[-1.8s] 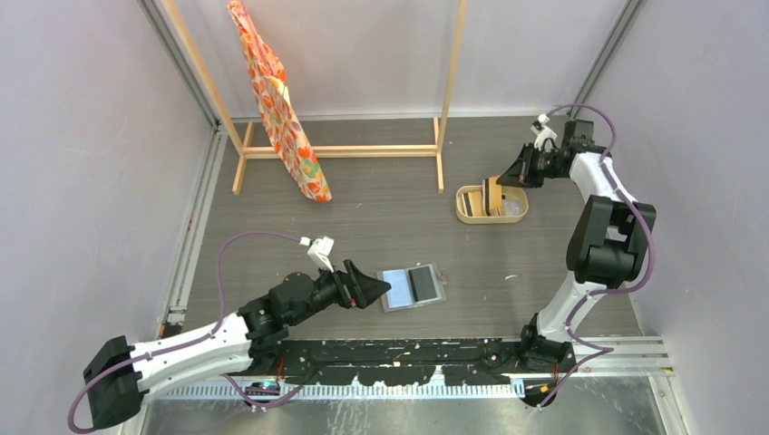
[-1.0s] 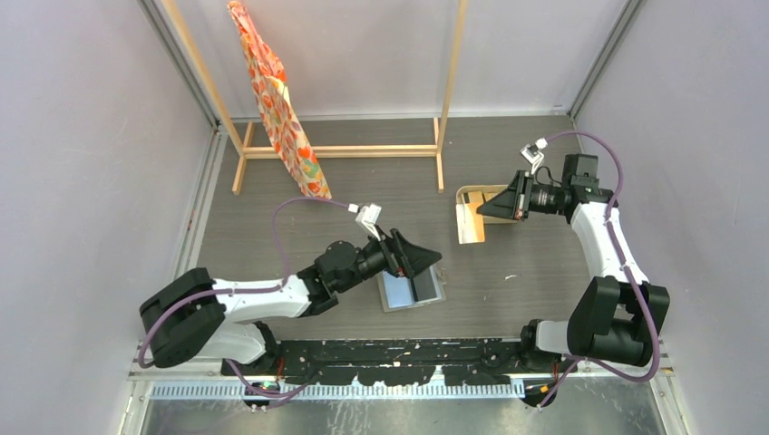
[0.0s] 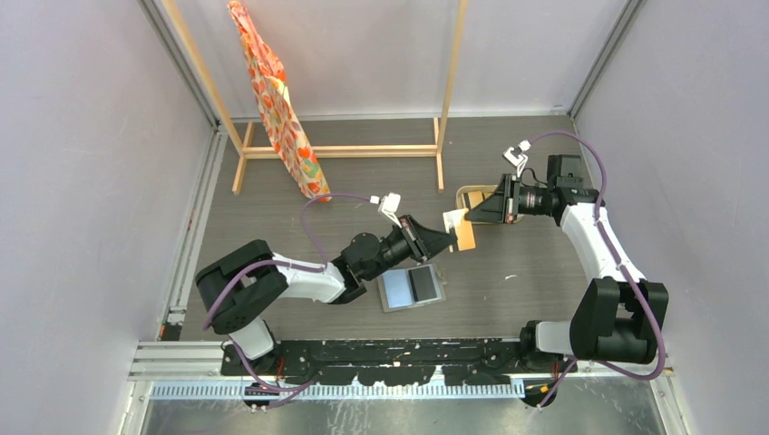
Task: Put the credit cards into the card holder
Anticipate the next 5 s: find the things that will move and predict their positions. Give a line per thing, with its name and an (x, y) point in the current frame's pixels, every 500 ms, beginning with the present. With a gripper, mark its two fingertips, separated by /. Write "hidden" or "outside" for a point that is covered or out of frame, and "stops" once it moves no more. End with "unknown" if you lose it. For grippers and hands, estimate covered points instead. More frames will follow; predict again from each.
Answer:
orange card with black stripe: (460, 230) (450, 227) (449, 232) (444, 243) (430, 265) (424, 273) stops
robot's left gripper: (455, 235)/(456, 235) (445, 235)/(446, 235) (443, 237)/(444, 237) (434, 244)/(440, 245) (385, 267)/(400, 267) (365, 287)/(390, 282) (373, 294)/(393, 286) (384, 290)/(397, 284) (373, 284)/(390, 278) (378, 291)/(396, 287) (383, 292)/(399, 287)
robot's right gripper: (465, 216)/(465, 216) (459, 227)/(462, 227) (453, 236)/(454, 236) (453, 234)/(453, 234) (430, 267)/(430, 267) stops

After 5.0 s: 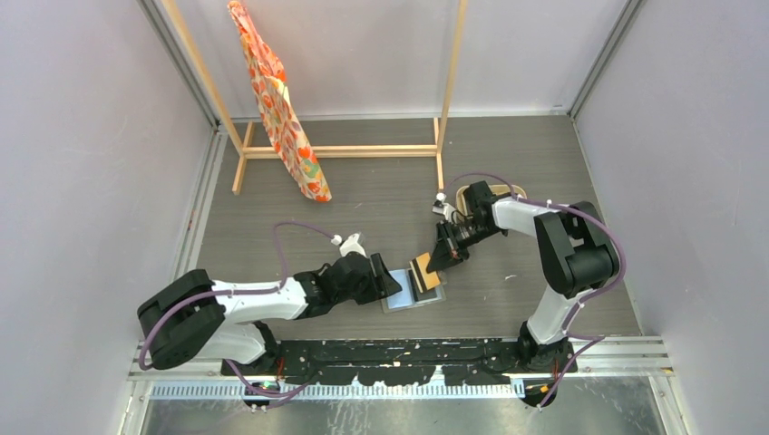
open grey and blue card holder: (412, 287) (414, 287) (416, 286) (418, 285) (419, 284) (422, 282) (424, 281) (428, 281) stops
robot's left gripper: (384, 292)/(400, 287) (386, 292)/(396, 288) (390, 291)/(394, 289) (392, 288)/(393, 288) (395, 286)/(395, 286) (398, 286)/(399, 286) (398, 286)/(399, 285) (403, 285)/(404, 285) stops

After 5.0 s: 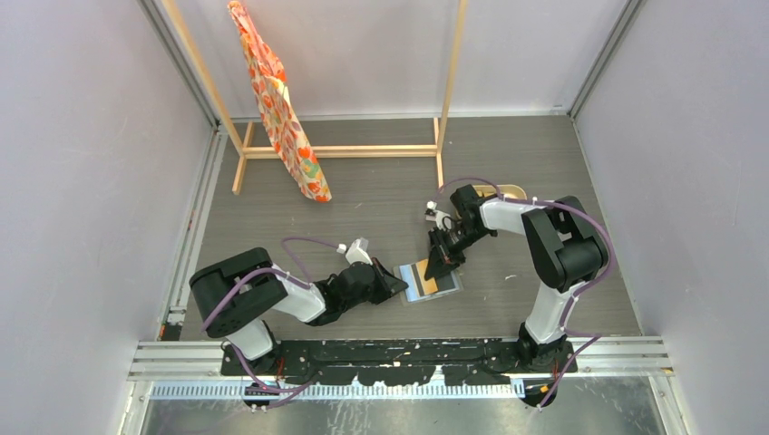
orange card with black stripe: (425, 278) (424, 279) (425, 280) (425, 281) (425, 283) (421, 288) stops
robot's right gripper: (426, 278)/(427, 279) (424, 279)/(427, 280) (424, 278)/(430, 278) (422, 282)/(431, 279) (423, 288)/(432, 282) (419, 293)/(429, 285) (428, 285)/(430, 283) (429, 282)/(429, 282) (422, 290)/(422, 289) (428, 281)/(428, 281) (426, 290)/(426, 290)

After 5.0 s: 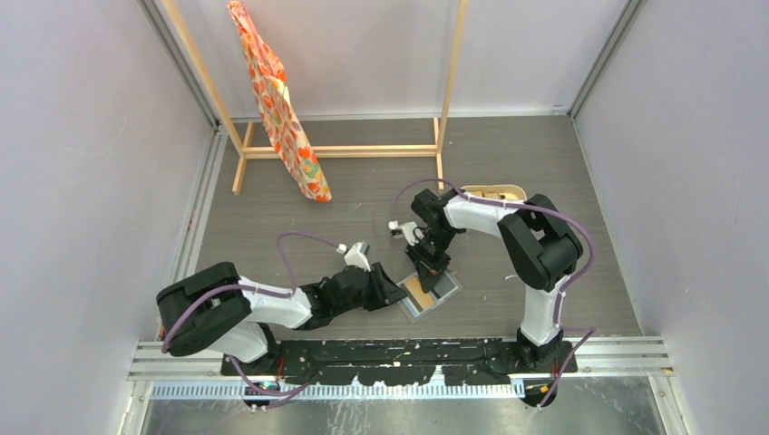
robot's left gripper: (397, 295)/(405, 292) (400, 292)/(407, 289) (401, 296)/(409, 293) (404, 298)/(411, 294) (396, 277)/(403, 273) (391, 270)/(398, 267) (397, 284)/(406, 281) stops
robot's right gripper: (425, 290)/(425, 290) (431, 278)/(431, 278) (434, 276)/(435, 275) (437, 278)/(438, 278) (435, 278)/(436, 277) (431, 277)/(431, 276) (425, 283)/(426, 282) stops

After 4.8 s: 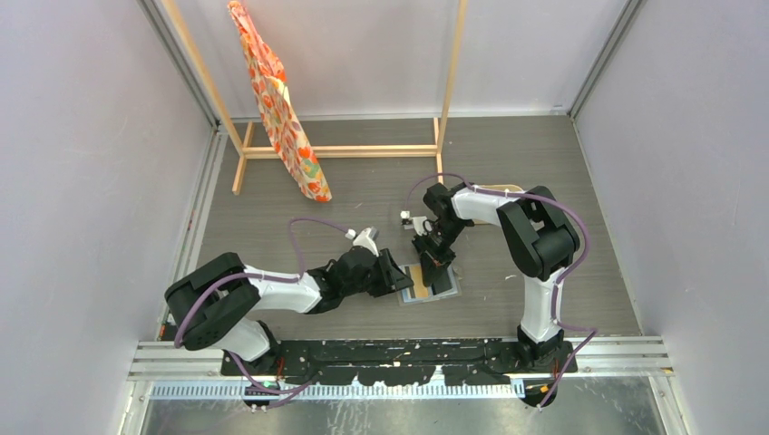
robot's left gripper: (403, 284)/(412, 281) (403, 283)/(412, 280) (408, 283)/(411, 282) (413, 279)/(413, 279) (417, 277)/(417, 276) (411, 277)/(412, 277) (414, 271)/(419, 270) (424, 275)/(434, 272) (430, 274)/(442, 272) (434, 276)/(437, 276) (418, 252)/(429, 257)
robot's right gripper: (426, 284)/(427, 284) (426, 284)/(427, 284) (426, 284)/(427, 283) (437, 259)/(438, 258) (443, 261)/(445, 260) (435, 271)/(435, 270) (438, 268)/(439, 268) (444, 257)/(445, 257) (459, 240)/(460, 240) (470, 223)/(472, 222) (487, 193)/(492, 194)

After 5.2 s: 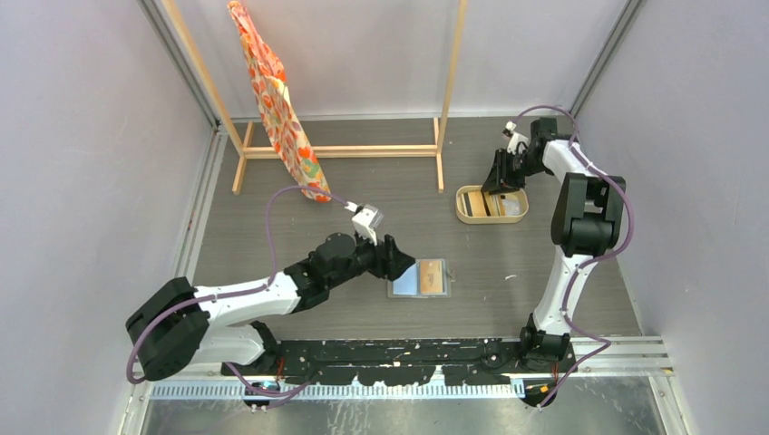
orange card with black stripe: (473, 204) (473, 204) (473, 204) (473, 204) (471, 205) (469, 205) (469, 205) (466, 205) (465, 204) (470, 192) (472, 181)
robot's left gripper: (397, 249)/(414, 258) (390, 253)/(408, 260) (389, 254)/(407, 261) (388, 254)/(406, 261) (388, 255)/(406, 261) (388, 255)/(406, 261) (387, 254)/(405, 261) (387, 254)/(405, 261) (387, 254)/(405, 261) (386, 247)/(409, 257) (431, 206)/(453, 211)
robot's right gripper: (483, 191)/(489, 193) (480, 193)/(486, 195) (479, 197)/(485, 199) (476, 199)/(482, 201) (474, 199)/(479, 202) (471, 198)/(475, 200) (468, 194)/(472, 197) (466, 194)/(469, 196) (468, 199)/(468, 199) (477, 186)/(478, 186) (475, 179)/(475, 180)

